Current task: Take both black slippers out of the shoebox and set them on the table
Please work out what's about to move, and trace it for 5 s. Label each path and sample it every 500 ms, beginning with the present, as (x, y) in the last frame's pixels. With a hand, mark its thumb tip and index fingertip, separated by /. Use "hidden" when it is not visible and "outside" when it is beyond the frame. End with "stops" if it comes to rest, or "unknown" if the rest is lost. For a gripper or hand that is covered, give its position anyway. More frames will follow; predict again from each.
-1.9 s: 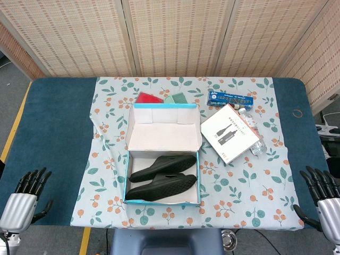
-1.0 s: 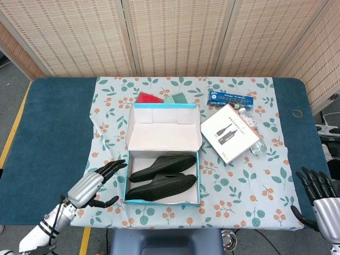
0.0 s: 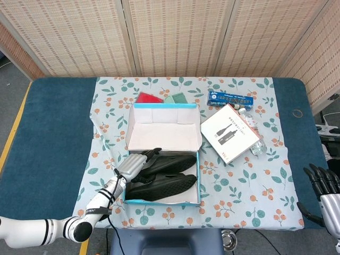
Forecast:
black slipper: (165, 167) (163, 166) (162, 167) (162, 169) (161, 170) (165, 162) (141, 150) (98, 143) (62, 151) (64, 155) (71, 159)
black slipper: (161, 188) (161, 186) (161, 186) (160, 189) (159, 189) (165, 185) (166, 181) (166, 177) stops
left robot hand: (151, 181)/(160, 150) (147, 181)/(157, 152) (144, 183)/(155, 155) (141, 185)/(154, 161) (140, 186)/(148, 167) (144, 182)/(151, 164) (118, 174)/(125, 157) (75, 169)/(80, 152) (46, 173)/(46, 159) (55, 178)/(49, 150) (57, 184)/(56, 150)
right robot hand: (297, 203)/(304, 168) (299, 203)/(305, 169) (299, 203)/(307, 169) (300, 204)/(308, 169) (301, 204)/(308, 169) (300, 205)/(307, 170) (300, 207)/(306, 171) (299, 208)/(305, 173) (298, 210)/(303, 174) stops

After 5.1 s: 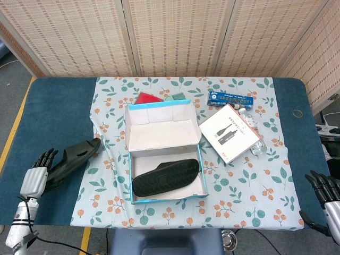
black slipper: (73, 160) (82, 166) stops
black slipper: (166, 177) (166, 177) (166, 177) (166, 177) (166, 178) (164, 182) (159, 196) (158, 195) (151, 186) (124, 167) (61, 154)
open blue and white shoebox: (165, 151) (165, 151) (165, 151) (165, 151) (165, 151) (163, 154) (162, 167) stops
left robot hand: (57, 185)/(57, 151) (60, 193)/(61, 158) (97, 190)/(96, 154) (137, 191)/(147, 157) (146, 189)/(163, 159) (145, 190)/(161, 169) (146, 193)/(158, 181) (147, 194)/(160, 182) (140, 189)/(155, 174) (111, 176)/(126, 155) (51, 170)/(61, 146)

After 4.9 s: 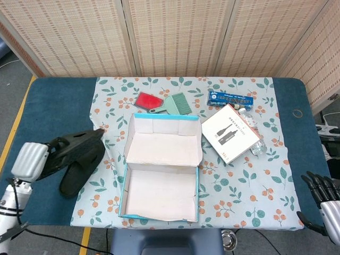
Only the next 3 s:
black slipper: (82, 166) (82, 166) (82, 166) (83, 166) (91, 168) (93, 169) (93, 169)
black slipper: (68, 152) (33, 160) (39, 163) (51, 170) (62, 174) (64, 173) (70, 171)
left robot hand: (56, 167)/(69, 143) (28, 179)/(31, 158) (35, 183)/(36, 161) (51, 188)/(48, 166) (63, 194)/(61, 161) (59, 192)/(56, 166) (65, 194)/(57, 159)

